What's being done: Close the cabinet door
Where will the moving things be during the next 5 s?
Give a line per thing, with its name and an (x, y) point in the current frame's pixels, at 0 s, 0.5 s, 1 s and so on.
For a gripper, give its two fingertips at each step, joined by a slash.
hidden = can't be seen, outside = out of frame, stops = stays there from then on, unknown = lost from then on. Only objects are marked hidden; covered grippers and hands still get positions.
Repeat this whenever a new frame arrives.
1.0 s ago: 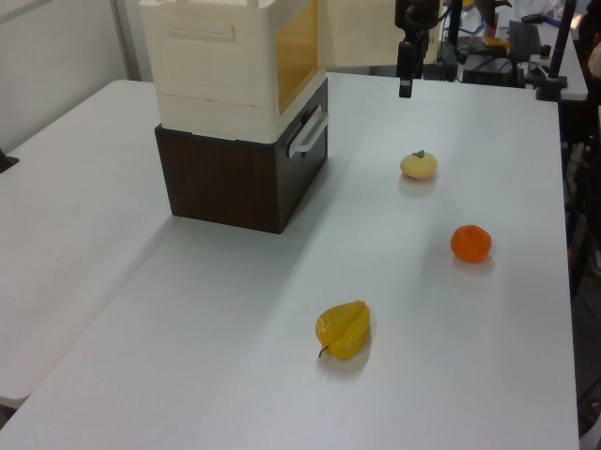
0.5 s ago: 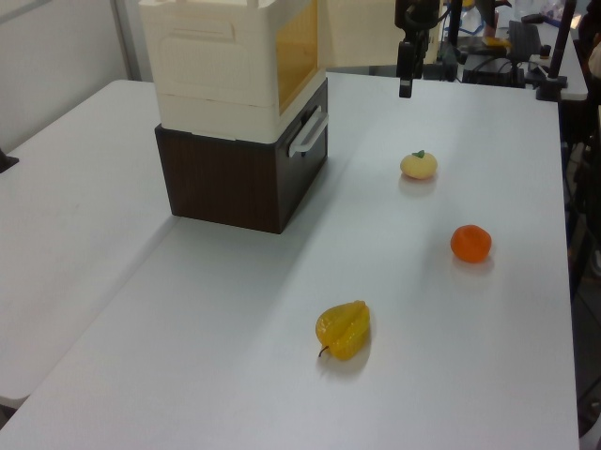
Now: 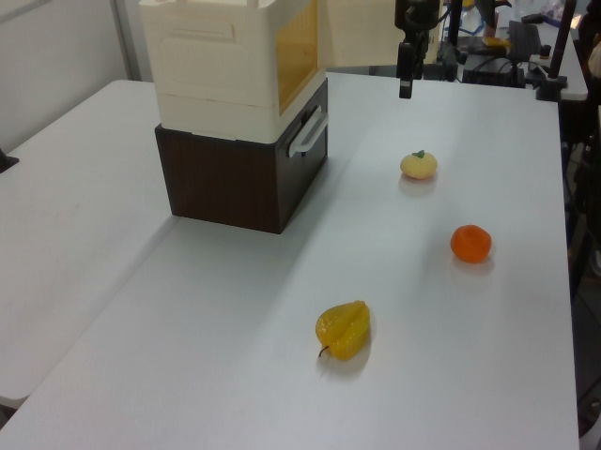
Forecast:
cream cabinet door: (381, 28) (381, 28) (381, 28) (381, 28) (381, 28) (381, 28) (381, 28) (382, 30) (371, 44) (311, 55) (300, 53)
gripper: (416, 80)/(406, 98) (413, 91)/(409, 99) (411, 96)/(411, 96) (408, 72)/(408, 72) (401, 9)/(401, 9) outside outside outside (375, 14)/(375, 15) (340, 35)/(340, 35) (301, 40)/(301, 40)

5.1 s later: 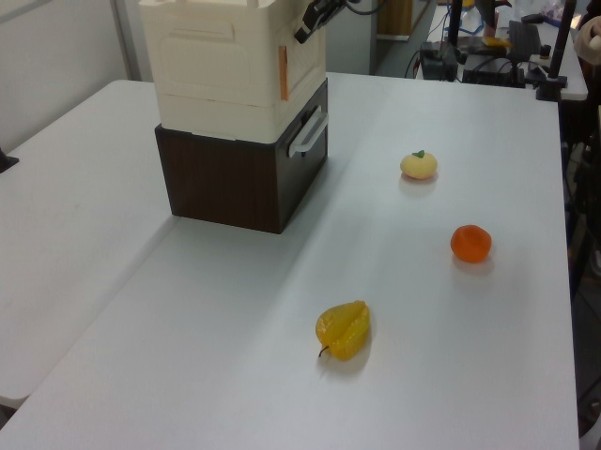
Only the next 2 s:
gripper: (299, 40)/(299, 40) (314, 64)/(314, 64) (385, 84)/(385, 85) (406, 88)/(405, 90) (413, 77)/(406, 96)

